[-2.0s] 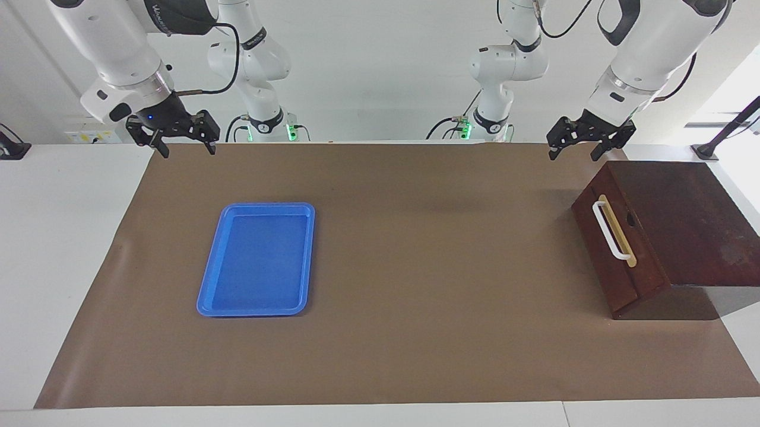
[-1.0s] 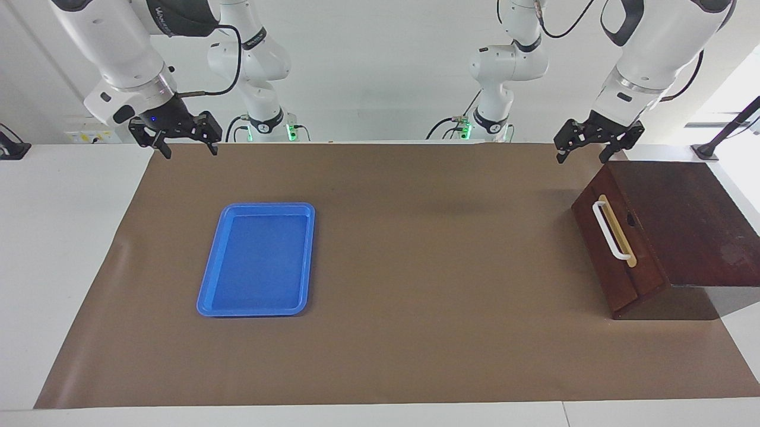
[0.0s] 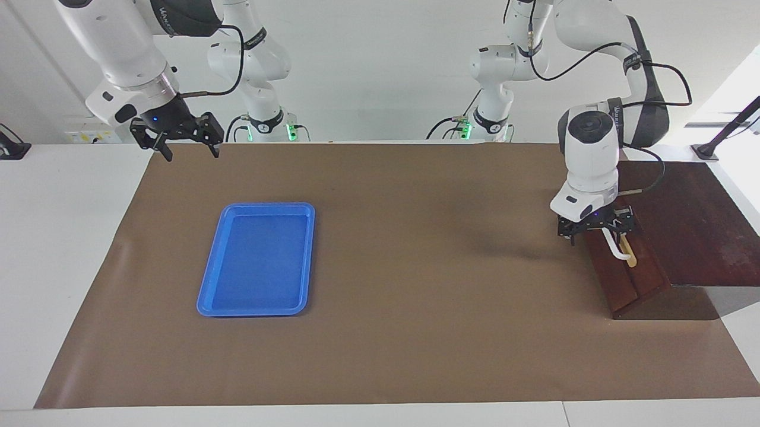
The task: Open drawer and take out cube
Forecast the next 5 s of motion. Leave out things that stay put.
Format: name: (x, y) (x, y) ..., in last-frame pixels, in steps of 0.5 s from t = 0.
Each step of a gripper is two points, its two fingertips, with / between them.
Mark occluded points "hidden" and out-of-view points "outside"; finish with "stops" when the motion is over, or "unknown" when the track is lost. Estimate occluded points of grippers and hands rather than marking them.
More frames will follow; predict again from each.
yellow cube: hidden hidden (582, 222) (582, 222) (582, 222) (582, 222) (582, 222) (582, 222) (592, 210) (560, 194) (473, 189)
wooden drawer with white handle: (651, 237) (651, 237) (615, 237) (595, 237) stops
robot's left gripper: (577, 244)/(619, 241) (574, 246)/(613, 242) (511, 247)/(547, 241) (506, 245)/(541, 236) (582, 226)/(605, 206) (603, 233)/(598, 206) (601, 231)/(589, 204) (597, 233)/(584, 207) (608, 227)/(598, 211) (544, 199)/(534, 182) (481, 199)/(469, 182)

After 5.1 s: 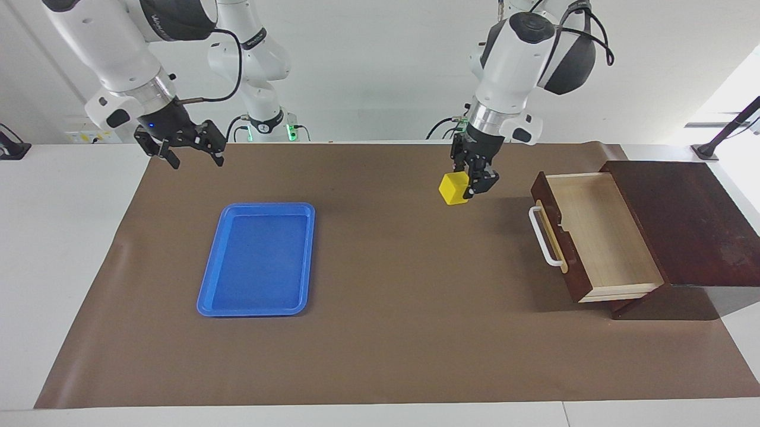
yellow cube: (455, 189) (432, 189) (432, 193) (429, 196) (423, 199) (422, 199) (422, 199) (422, 199) (412, 207) (353, 242) (312, 252)
robot's left gripper: (468, 198)/(457, 182) (444, 201)/(433, 186) (445, 203)/(435, 188) (443, 206)/(433, 191) (431, 210)/(423, 195) (431, 210)/(423, 195) (431, 210)/(423, 195) (431, 210)/(422, 195) (478, 223)/(458, 198) (528, 238)/(514, 210) (573, 240)/(560, 213)
robot's right gripper: (179, 166)/(220, 164) (257, 186)/(286, 191) (334, 199)/(355, 214) (377, 197)/(392, 219) (399, 196)/(413, 221) (410, 193)/(425, 217) (413, 197)/(424, 216) (415, 200)/(423, 215) (408, 206)/(415, 222) (352, 239)/(352, 258) (314, 248)/(313, 267)

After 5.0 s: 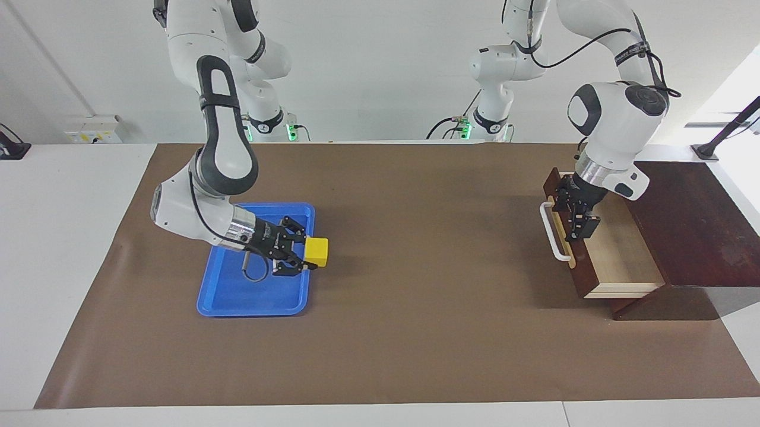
yellow cube: (315, 251) (283, 257) (277, 261) (279, 266) (281, 270) stops
wooden drawer with white handle: (606, 235) (634, 236) (651, 237) stops
robot's left gripper: (571, 240)/(558, 213) (609, 240)/(592, 214) (635, 236)/(616, 211) (635, 222)/(621, 196) (577, 172)/(597, 153) (554, 158)/(591, 152) (555, 146)/(593, 142) (556, 154)/(593, 150) stops
robot's right gripper: (317, 248)/(316, 267) (286, 252)/(283, 271) (279, 258)/(277, 275) (281, 266)/(279, 282) (283, 266)/(281, 282) (284, 260)/(281, 288) (280, 253)/(280, 282) (239, 221)/(256, 242) (188, 189)/(227, 189) (173, 146)/(216, 142) (172, 159)/(215, 156)

